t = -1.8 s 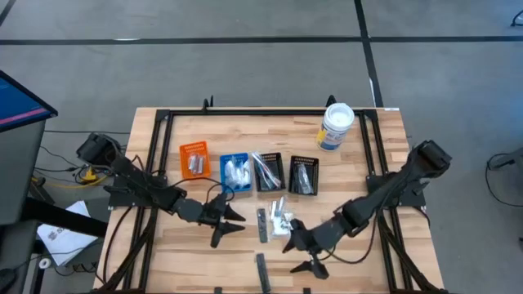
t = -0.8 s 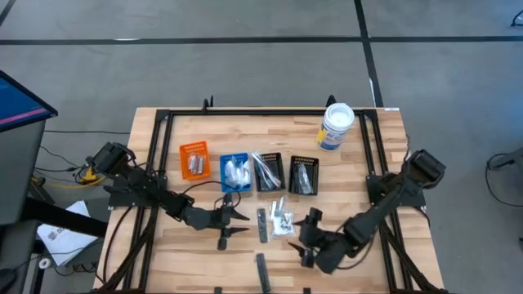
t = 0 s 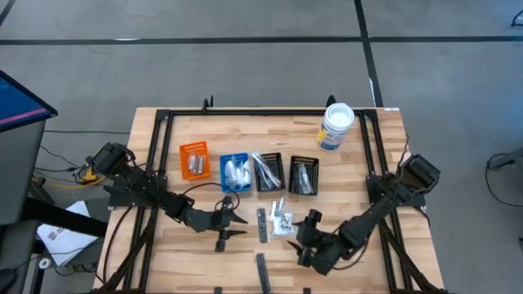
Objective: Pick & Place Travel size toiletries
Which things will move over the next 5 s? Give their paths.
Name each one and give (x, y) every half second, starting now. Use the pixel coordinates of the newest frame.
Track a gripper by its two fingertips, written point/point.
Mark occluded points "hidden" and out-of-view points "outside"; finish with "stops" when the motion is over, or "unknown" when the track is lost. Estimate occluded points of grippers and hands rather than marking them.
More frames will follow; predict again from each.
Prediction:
robot's left gripper: (248, 224)/(247, 233) (248, 224)/(248, 232) (248, 227)/(246, 235) (248, 227)/(246, 235) (244, 239)/(241, 247) (242, 242)/(239, 250) (242, 241)/(240, 249) (242, 241)/(240, 249) (240, 244)/(238, 252) (241, 243)/(239, 251) (237, 231)/(236, 236)
robot's right gripper: (287, 241)/(292, 225) (285, 247)/(287, 237) (284, 243)/(285, 233) (283, 246)/(285, 235) (275, 260)/(274, 250) (265, 258)/(265, 256) (267, 265)/(267, 265) (268, 267)/(268, 267) (263, 267)/(263, 267) (261, 263)/(261, 263) (258, 250)/(258, 250)

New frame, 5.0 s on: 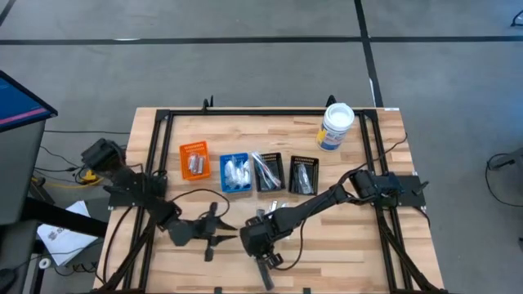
dark plastic-wrapped toiletry packet: (264, 271) (264, 271) (264, 271) hidden hidden hidden hidden hidden (250, 242) (254, 240) (259, 237)
robot's left gripper: (238, 232)/(238, 237) (227, 227)/(227, 228) (227, 227)/(227, 228) (227, 228)/(227, 228) (227, 228)/(227, 228) (226, 229)/(226, 229) (224, 243)/(222, 248) (237, 236)/(234, 248) (238, 232)/(238, 232) stops
robot's right gripper: (259, 251)/(259, 251) (252, 247)/(252, 247) (261, 267)/(261, 267) (262, 261)/(262, 261) (255, 245)/(255, 245) (239, 235)/(239, 235) (239, 243)/(239, 243) (247, 261)/(247, 261) (245, 256)/(245, 256) (249, 260)/(249, 260) (263, 252)/(263, 252)

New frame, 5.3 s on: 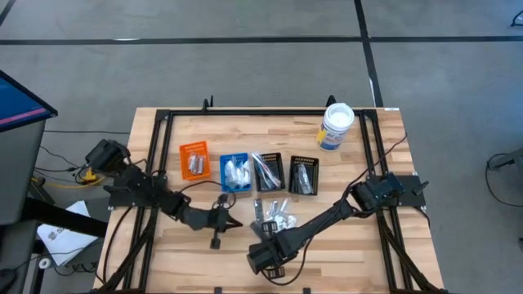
dark plastic-wrapped toiletry packet: (261, 235) (263, 236) (265, 236) (266, 237) (264, 240) (258, 241) (237, 235) (234, 234) stops
robot's left gripper: (243, 225)/(243, 225) (244, 230)/(244, 230) (251, 234)/(249, 239) (260, 246)/(258, 254) (256, 239)/(256, 242) (245, 248)/(245, 248) (224, 231)/(224, 231) (229, 231)/(229, 231) (231, 253)/(231, 253) (224, 250)/(224, 250) (216, 241)/(216, 241)
robot's right gripper: (268, 250)/(268, 250) (281, 235)/(281, 235) (274, 239)/(274, 239) (273, 240)/(273, 240) (272, 239)/(272, 239) (269, 236)/(269, 236) (257, 241)/(257, 241) (246, 239)/(246, 239) (246, 231)/(246, 231) stops

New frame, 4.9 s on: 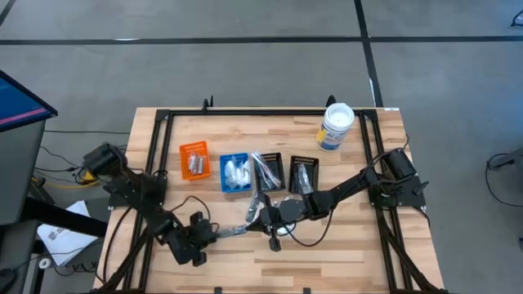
robot's left gripper: (216, 241)/(216, 241) (220, 228)/(220, 229) (223, 238)/(223, 238) (222, 240)/(222, 240) (220, 239)/(220, 239) (218, 237)/(218, 237) (219, 237)/(219, 238) (219, 237)/(219, 237) (221, 246)/(221, 246) (227, 239)/(227, 246) (230, 234)/(229, 244)
robot's right gripper: (246, 230)/(246, 230) (246, 231)/(246, 230) (246, 230)/(246, 230) (246, 230)/(246, 230) (246, 222)/(247, 214) (234, 235)/(236, 223) (239, 240)/(240, 228) (238, 251)/(238, 239) (238, 248)/(238, 236) (239, 238)/(239, 237) (239, 237)/(239, 237)

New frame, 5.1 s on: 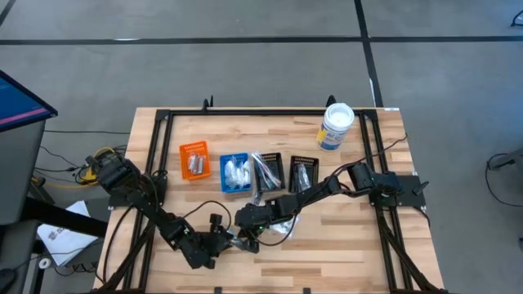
dark plastic-wrapped toiletry packet: (234, 240) (233, 234) (233, 231) (234, 234) (234, 237) (234, 236) (236, 233) (234, 234) (226, 229) (217, 214) (212, 194)
robot's left gripper: (231, 233)/(230, 242) (234, 228)/(233, 234) (234, 231)/(234, 231) (239, 226)/(239, 226) (232, 242)/(231, 246) (234, 233)/(230, 244) (236, 221)/(234, 227) (232, 224)/(231, 226) (224, 235)/(224, 235) (216, 233)/(216, 233) (217, 196)/(217, 197)
robot's right gripper: (239, 237)/(239, 237) (239, 237)/(239, 237) (239, 237)/(239, 237) (239, 239)/(239, 239) (241, 236)/(241, 236) (240, 236)/(240, 236) (238, 237)/(238, 237) (239, 238)/(239, 238) (240, 234)/(240, 234) (238, 219)/(238, 219) (264, 183)/(264, 182)

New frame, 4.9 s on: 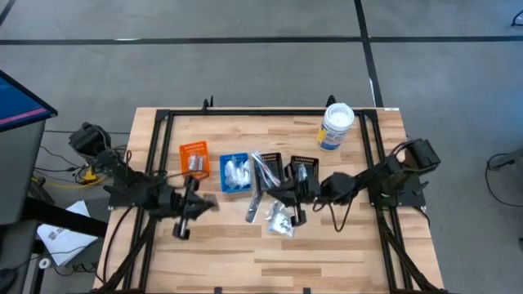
dark plastic-wrapped toiletry packet: (209, 203) (221, 194) (229, 190) (234, 188) (234, 190) (235, 187) (257, 178) (290, 173) (294, 175) (299, 177) (300, 177)
robot's left gripper: (213, 205)/(213, 205) (224, 195)/(224, 195) (226, 198)/(226, 199) (234, 192)/(234, 192) (234, 192)/(234, 192) (234, 188)/(233, 195) (223, 177)/(222, 194) stops
robot's right gripper: (267, 190)/(267, 190) (244, 203)/(241, 185) (228, 204)/(226, 183) (227, 202)/(226, 182) (227, 195)/(227, 189) (228, 192)/(228, 192) (262, 165)/(262, 165) (289, 157)/(289, 157) (293, 173)/(293, 173) (297, 172)/(297, 172) (296, 172)/(301, 170)

